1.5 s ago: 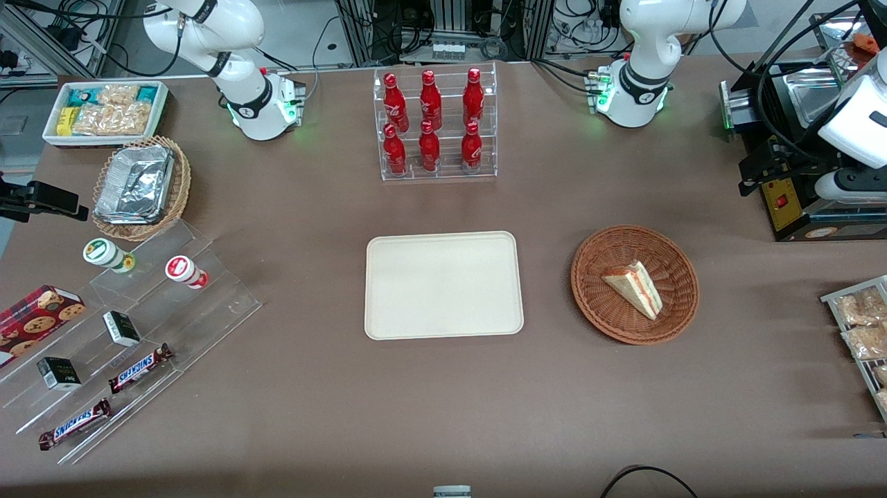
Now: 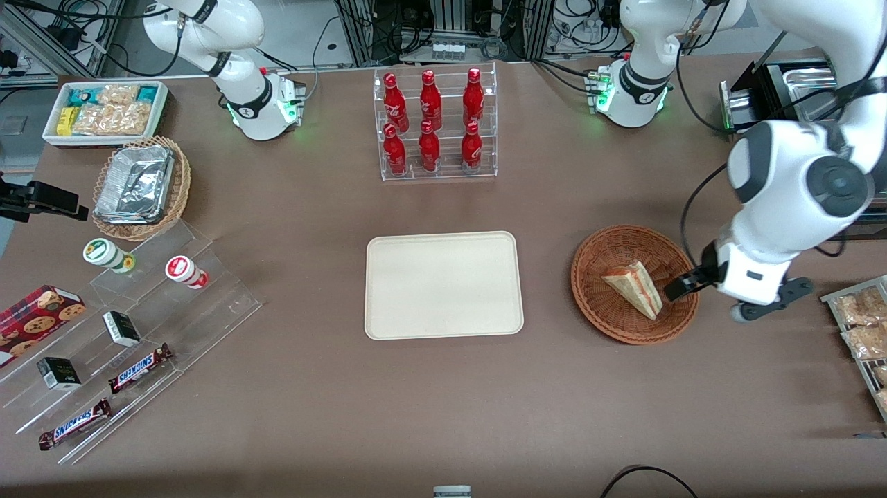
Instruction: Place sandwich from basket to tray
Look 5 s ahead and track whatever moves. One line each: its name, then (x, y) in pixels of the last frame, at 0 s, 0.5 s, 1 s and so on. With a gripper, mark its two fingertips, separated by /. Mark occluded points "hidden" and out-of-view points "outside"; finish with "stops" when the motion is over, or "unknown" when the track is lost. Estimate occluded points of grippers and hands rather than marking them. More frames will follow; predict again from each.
triangular sandwich: (635, 288) (635, 288) (635, 288) (635, 288) (639, 289) (619, 298) (548, 303) (479, 293) (442, 282) (438, 276) (437, 274)
gripper: (672, 297)/(710, 278) (633, 303)/(664, 280) (626, 293)/(654, 270) (619, 290)/(645, 268) (628, 284)/(640, 275) (635, 285)/(641, 281) (534, 279)/(542, 276) (463, 266)/(470, 265) (435, 258)/(442, 258) stops

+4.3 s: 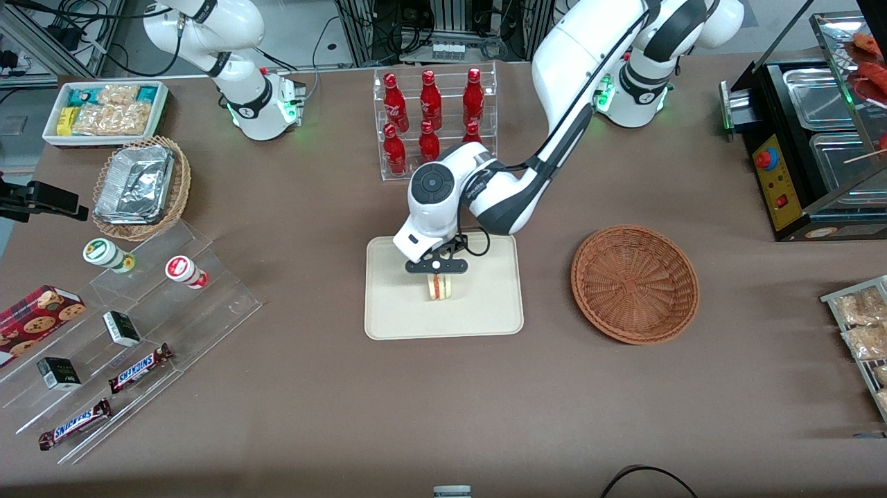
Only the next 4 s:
gripper: (435, 255)/(442, 255) (435, 260)/(442, 260) (429, 261)/(446, 261) (412, 259)/(450, 259) (458, 241)/(503, 233) (550, 231)/(601, 220) (664, 216)/(722, 210) (723, 211)/(784, 210) (737, 197)/(798, 197)

